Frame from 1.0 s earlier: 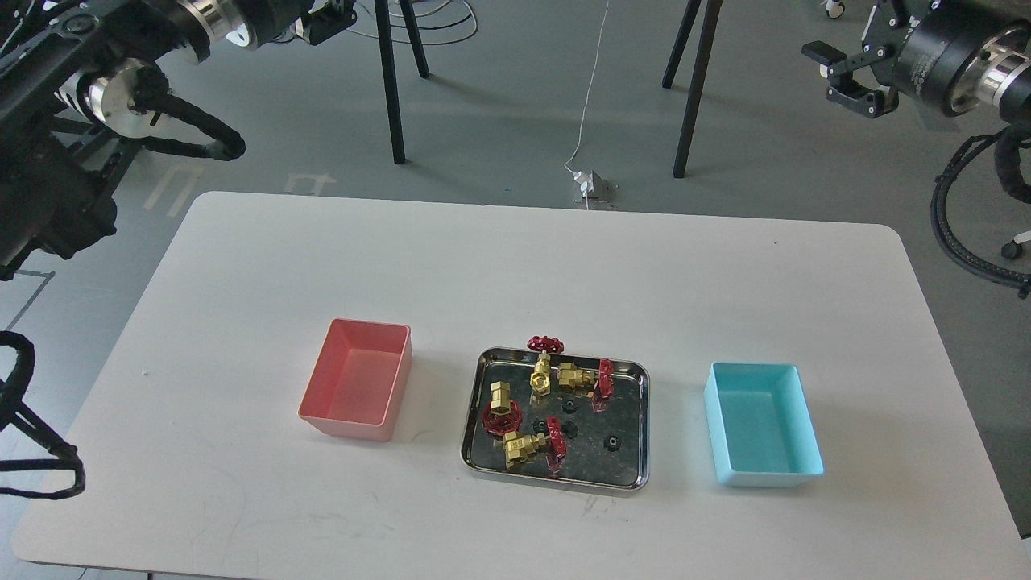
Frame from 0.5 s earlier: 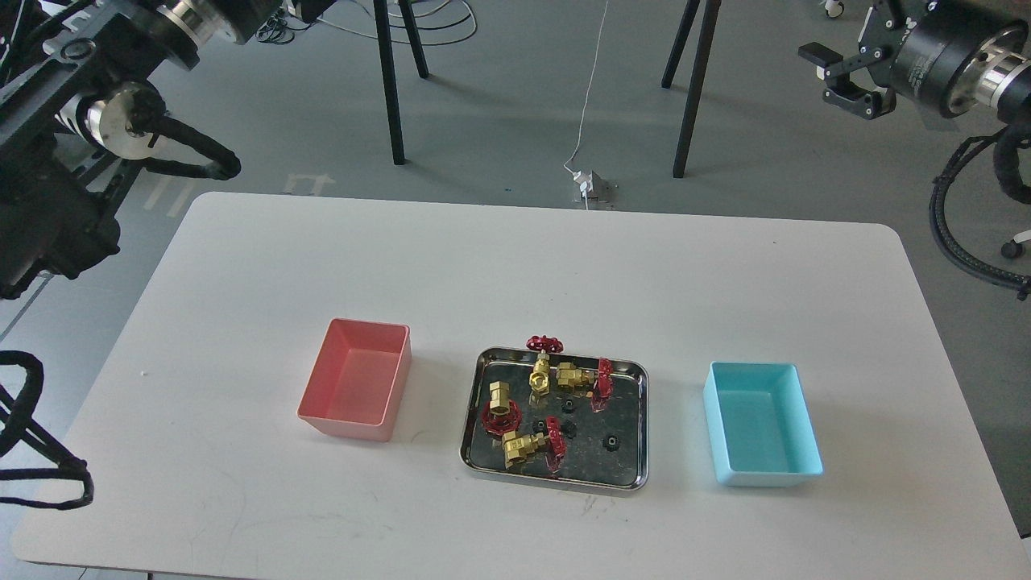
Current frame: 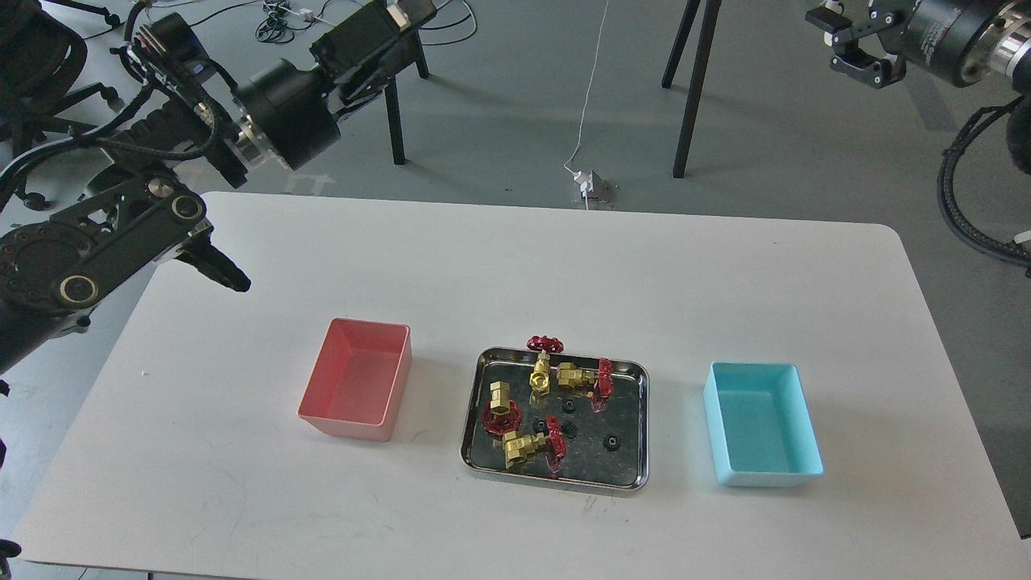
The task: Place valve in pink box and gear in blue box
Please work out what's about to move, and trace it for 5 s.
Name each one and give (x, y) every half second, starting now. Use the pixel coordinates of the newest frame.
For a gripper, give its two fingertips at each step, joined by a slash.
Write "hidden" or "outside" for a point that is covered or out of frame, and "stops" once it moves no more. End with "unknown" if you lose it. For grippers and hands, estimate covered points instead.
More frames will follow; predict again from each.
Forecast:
brass valve with red handwheel: (501, 409) (501, 409) (501, 409) (501, 409) (501, 409) (502, 408) (450, 315) (368, 356) (345, 379) (362, 398) (362, 398)
robot's left gripper: (432, 33)/(413, 68) (522, 323)/(494, 252) (539, 398)/(510, 337) (533, 412)/(502, 358) (519, 422)/(503, 391) (513, 408)/(511, 404) (450, 303)/(446, 300) (367, 354)/(361, 349) (356, 371)/(317, 342) (332, 228)/(282, 212) outside
robot's right gripper: outside/(809, 4) outside outside outside outside outside outside outside outside outside (603, 250)/(652, 246)

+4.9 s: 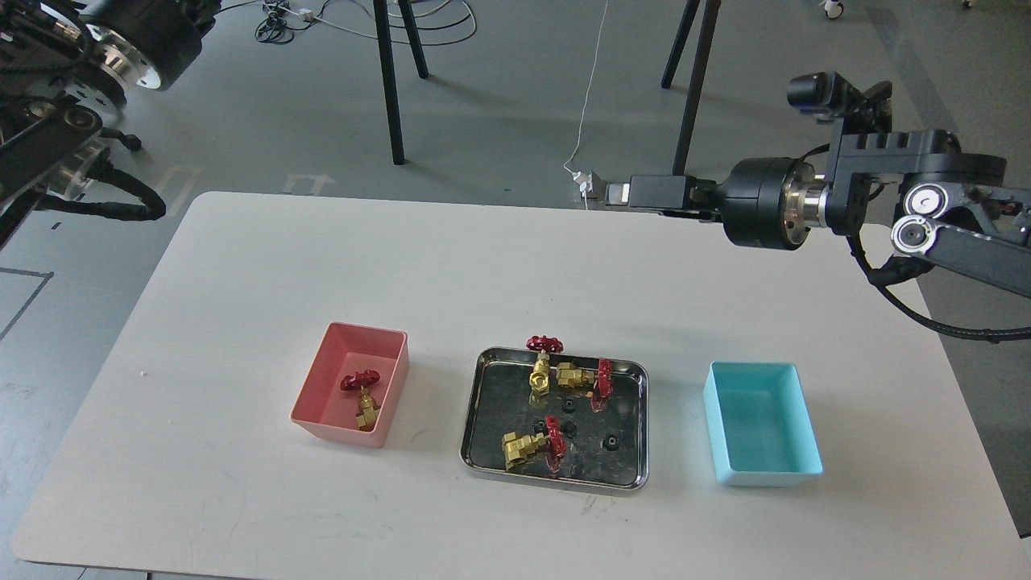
small black gear: (612, 443) (612, 443) hidden hidden (612, 443) (612, 444) (610, 445) (609, 446) (600, 431) (731, 418) (733, 406)
robot's right gripper: (605, 212)/(654, 217) (624, 444)/(659, 396) (604, 461)/(631, 413) (594, 469)/(615, 423) (603, 468)/(618, 428) (610, 458)/(623, 426) (611, 449)/(620, 428) (612, 435)/(615, 428) (596, 410)/(600, 403) (744, 417)/(754, 410) (712, 403)/(760, 385)

